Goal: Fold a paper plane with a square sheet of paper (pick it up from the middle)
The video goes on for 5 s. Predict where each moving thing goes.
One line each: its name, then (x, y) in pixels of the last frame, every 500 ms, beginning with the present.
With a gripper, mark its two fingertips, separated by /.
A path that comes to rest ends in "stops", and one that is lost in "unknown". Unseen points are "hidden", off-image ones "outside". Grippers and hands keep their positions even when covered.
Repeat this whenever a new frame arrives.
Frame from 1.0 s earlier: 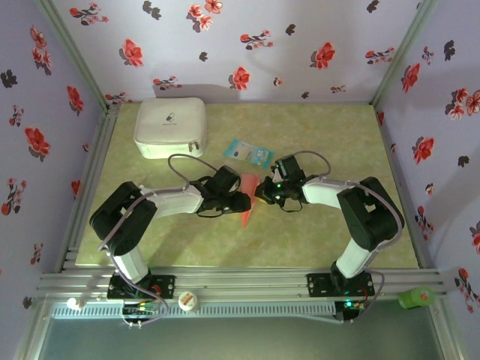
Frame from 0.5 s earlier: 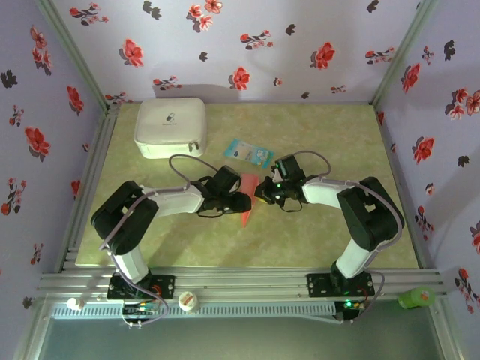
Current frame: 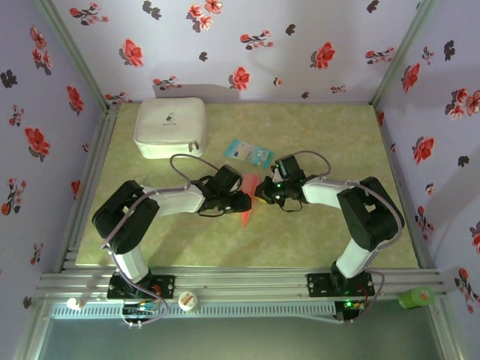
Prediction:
red folded paper plane: (248, 196) (248, 196) (249, 196) (250, 197) (244, 197) (237, 197) (235, 197) (236, 198) stops
robot's left gripper: (243, 206)/(250, 206) (245, 207)/(251, 206) (248, 205)/(251, 205) (249, 206)/(252, 206) (245, 205)/(246, 205) (233, 202)/(233, 202) (233, 205)/(233, 205) (233, 207)/(235, 207) (233, 207)/(236, 207) (233, 206)/(241, 206) (233, 206)/(241, 205)
robot's right gripper: (255, 195)/(256, 196) (255, 195)/(256, 196) (255, 195)/(256, 196) (255, 195)/(256, 196) (256, 190)/(263, 195) (264, 186)/(271, 190) (265, 188)/(272, 193) (265, 189)/(272, 194) (265, 189)/(272, 194) (268, 187)/(276, 192) (270, 185)/(278, 191)

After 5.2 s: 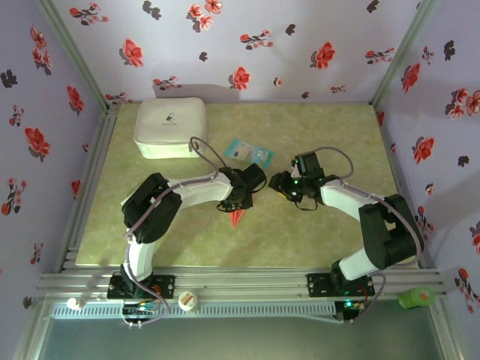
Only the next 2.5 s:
robot's left gripper: (233, 204)/(241, 203) (235, 200)/(244, 199) (228, 188)/(242, 186) (172, 178)/(198, 170) (118, 176)/(145, 167) (133, 173)/(159, 171)
robot's right gripper: (271, 185)/(278, 191) (271, 186)/(279, 191) (279, 179)/(289, 185) (317, 158)/(344, 167) (318, 167)/(344, 169) (324, 167)/(349, 172)

